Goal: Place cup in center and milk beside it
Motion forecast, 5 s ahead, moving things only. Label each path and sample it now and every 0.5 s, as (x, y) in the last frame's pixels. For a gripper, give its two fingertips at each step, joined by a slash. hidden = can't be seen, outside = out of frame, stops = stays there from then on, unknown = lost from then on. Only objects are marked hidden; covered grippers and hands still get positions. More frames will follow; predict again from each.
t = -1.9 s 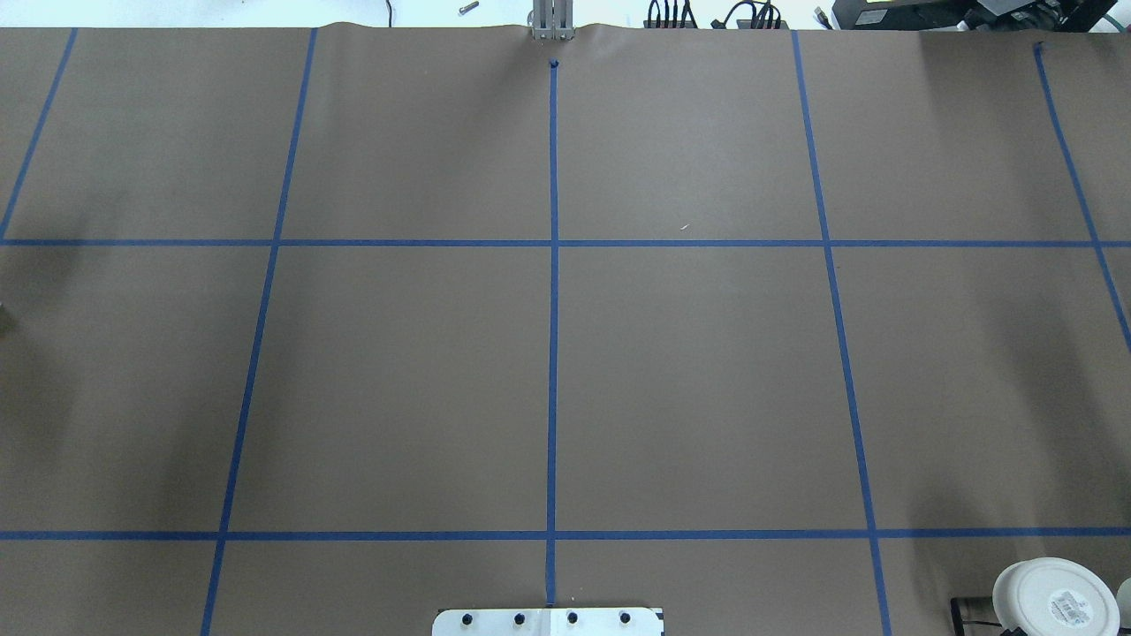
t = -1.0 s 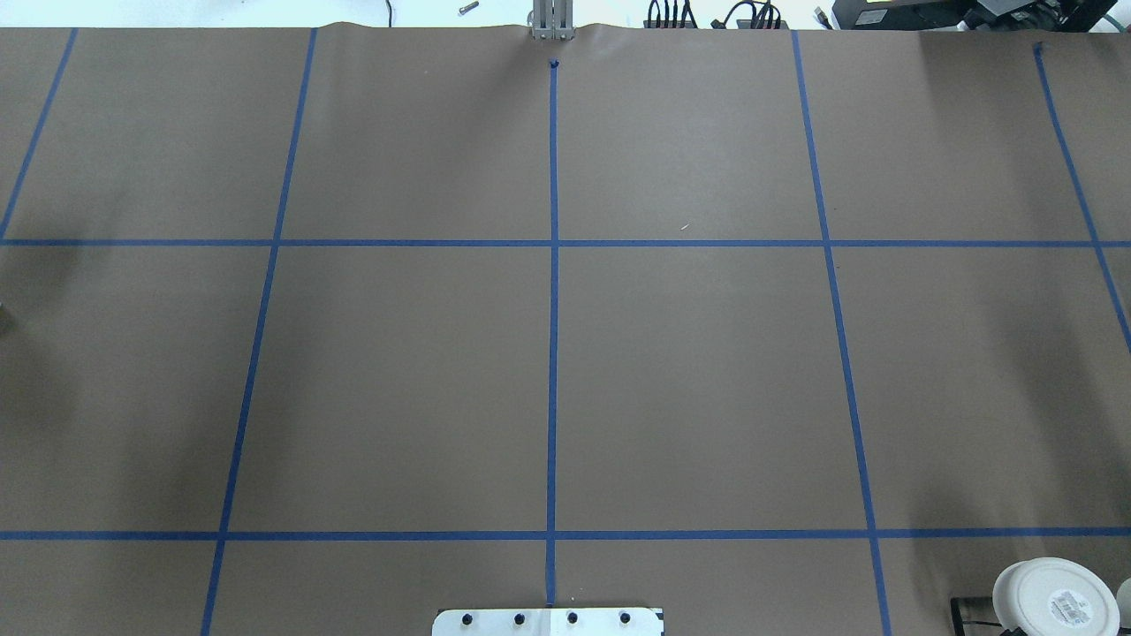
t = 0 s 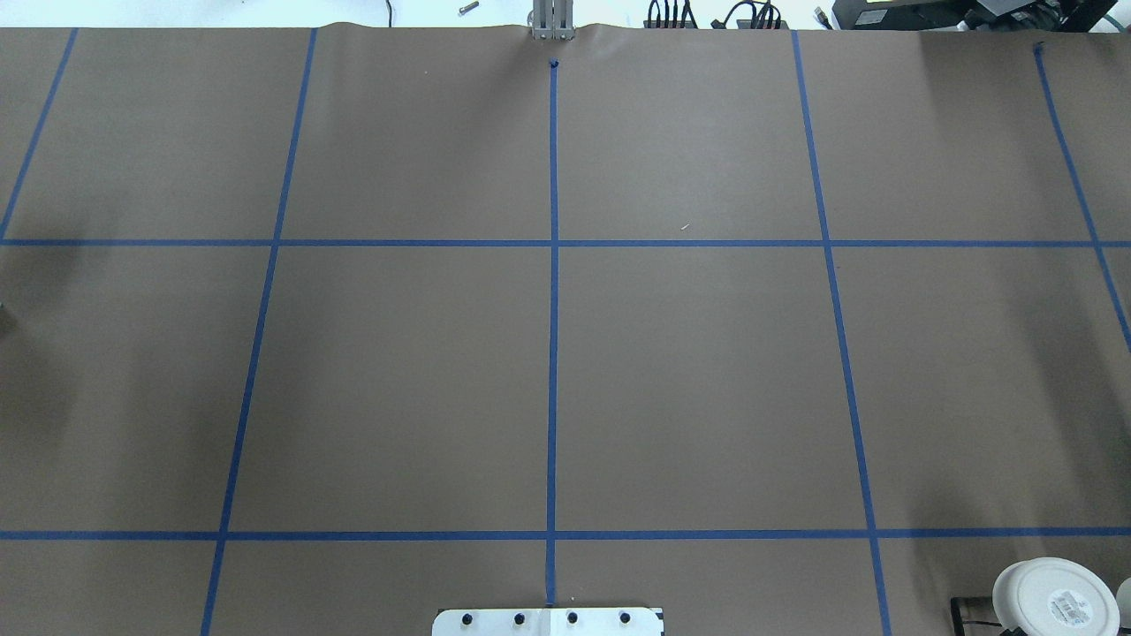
white mug: hidden hidden hidden hidden hidden (1014, 217) (840, 250) (667, 283) hidden hidden hidden
right gripper: outside outside outside outside outside (1018, 208)/(1039, 205) (829, 241)/(848, 240) (640, 274)/(657, 274) (560, 308)/(575, 309) (507, 337)/(521, 339) (491, 329)/(534, 334)

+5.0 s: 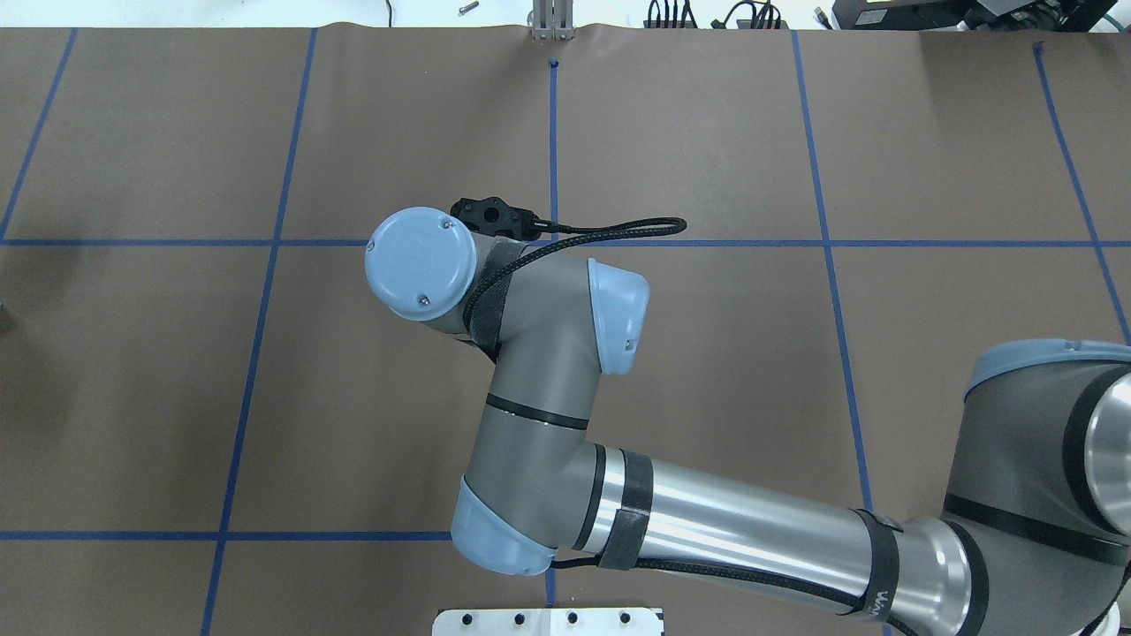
right gripper: (491, 329)/(534, 334) (533, 211)/(589, 212) (760, 120)/(830, 110) outside outside outside outside outside outside outside outside

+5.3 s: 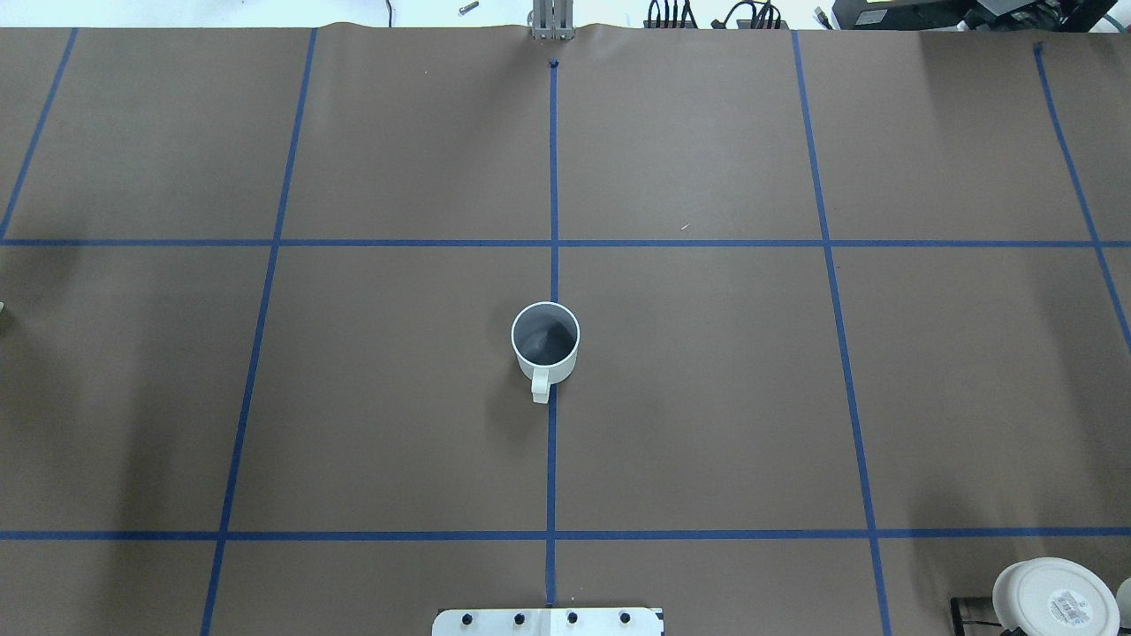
blue and white milk carton: hidden (0, 297) (4, 260) (118, 248) (267, 263) (397, 313) (452, 323) (464, 333) (470, 337) stops
left gripper: outside outside outside outside (197, 234)/(267, 229) (340, 286)/(417, 278) (405, 299)/(482, 290) (411, 308)/(497, 296) (393, 303)/(494, 287) (317, 274)/(422, 264) (175, 223)/(273, 227)

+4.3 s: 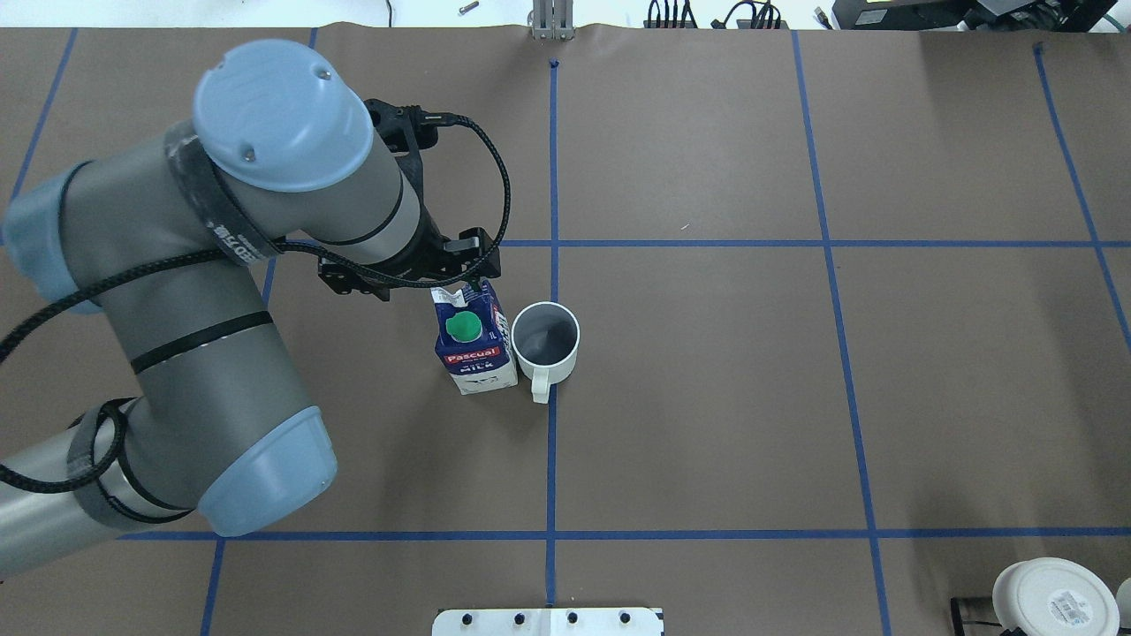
left gripper: (378, 295)/(486, 279) (236, 245)/(337, 243) (93, 194)/(187, 206) outside outside outside outside outside outside outside outside

